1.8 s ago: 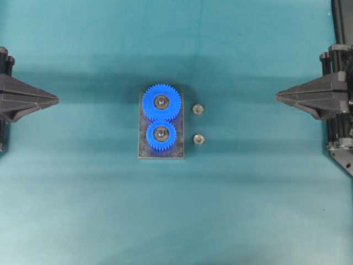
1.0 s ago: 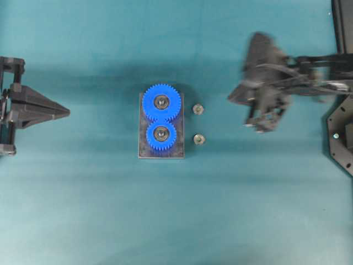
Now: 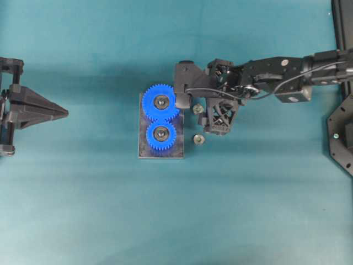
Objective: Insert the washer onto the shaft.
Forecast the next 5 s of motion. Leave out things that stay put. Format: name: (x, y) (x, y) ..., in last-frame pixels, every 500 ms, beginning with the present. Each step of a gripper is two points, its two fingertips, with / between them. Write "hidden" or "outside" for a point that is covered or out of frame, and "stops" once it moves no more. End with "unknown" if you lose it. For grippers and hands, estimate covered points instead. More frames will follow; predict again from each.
small metal washer: (198, 109) (198, 109) (187, 106) (174, 103) (164, 100) (161, 103) stops
robot's right gripper: (199, 123)/(201, 94) (194, 120)/(197, 97) (198, 114)/(199, 105) (186, 103)/(187, 92) (159, 103)/(160, 92) (158, 106)/(159, 95) (161, 105)/(162, 94) (161, 105)/(162, 94) (165, 106)/(169, 78) (195, 132)/(198, 104) (194, 151)/(198, 126)

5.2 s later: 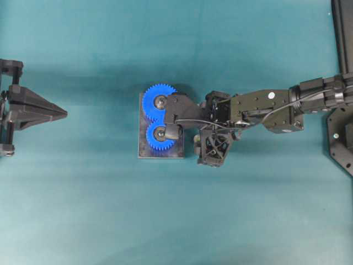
small metal washer: (199, 139) (199, 139) (199, 139) (188, 138) (169, 136) (164, 135) (162, 134) (162, 135) (162, 135) hidden hidden
robot's right gripper: (197, 152)/(201, 127) (197, 151)/(200, 127) (198, 144)/(200, 133) (192, 145)/(193, 133) (164, 139)/(165, 127) (161, 136)/(162, 124) (160, 138)/(161, 126) (160, 140)/(161, 128) (161, 140)/(161, 128) (161, 140)/(161, 128) (157, 146)/(158, 121)

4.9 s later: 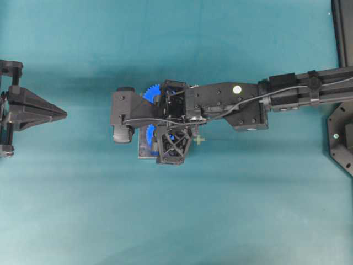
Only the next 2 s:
robot's right gripper: (156, 145)/(158, 121) (158, 144)/(159, 119) (170, 142)/(171, 117) (178, 140)/(179, 114) (189, 138)/(190, 112)

